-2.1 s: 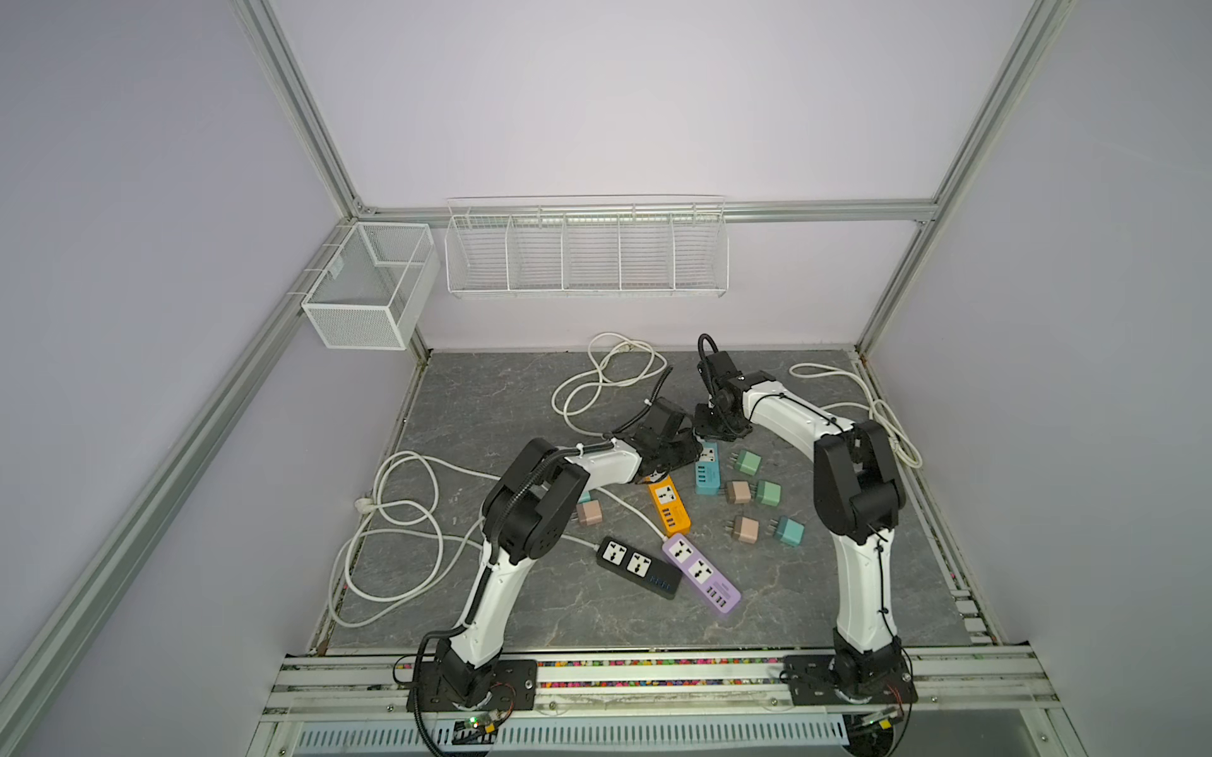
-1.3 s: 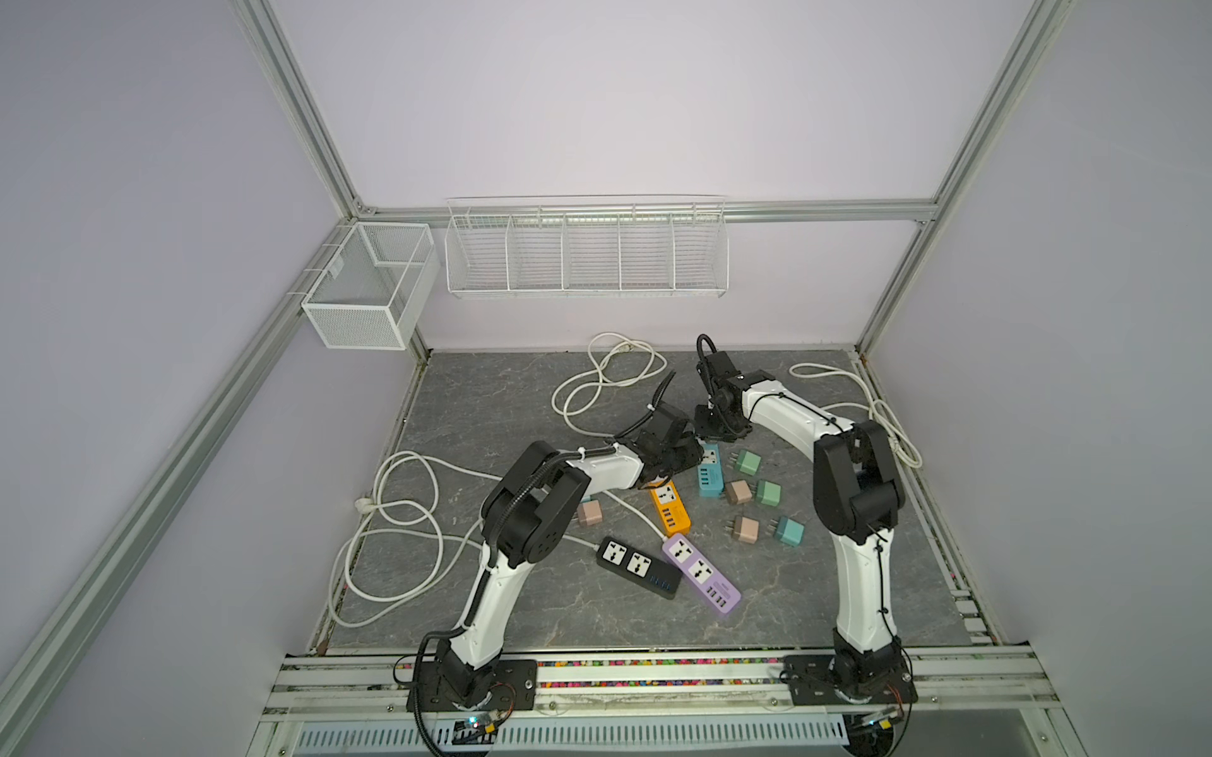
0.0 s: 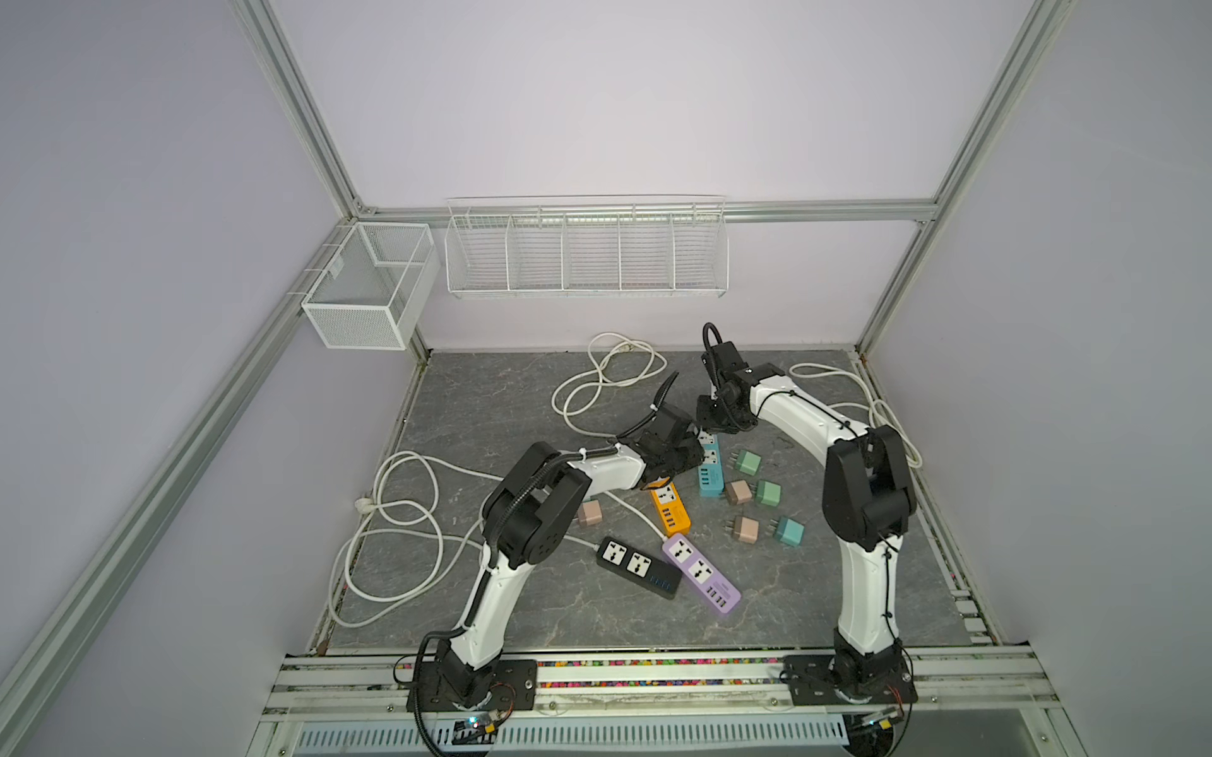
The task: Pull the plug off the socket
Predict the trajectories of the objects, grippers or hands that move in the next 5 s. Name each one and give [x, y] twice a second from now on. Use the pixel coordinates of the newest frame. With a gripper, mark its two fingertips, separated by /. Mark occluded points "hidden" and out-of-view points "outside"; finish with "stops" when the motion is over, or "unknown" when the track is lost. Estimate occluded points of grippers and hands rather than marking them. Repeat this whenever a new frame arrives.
left gripper: [703, 460]/[699, 447] [712, 466]/[708, 452] [715, 472]/[712, 458] [720, 481]/[716, 464] [723, 489]/[722, 468] [713, 483]/[711, 461] [691, 467]/[689, 442] [562, 436]/[556, 416] [512, 476]/[504, 458] [518, 473]/[508, 446] [521, 471]/[511, 445]
right gripper: [701, 426]/[716, 428] [742, 416]/[754, 422] [762, 433]/[776, 444] [775, 447]/[790, 462] [772, 452]/[787, 468] [778, 452]/[793, 468] [792, 449]/[808, 462] [819, 460]/[832, 474] [806, 475]/[816, 489] [788, 464]/[792, 484] [788, 464]/[792, 484]

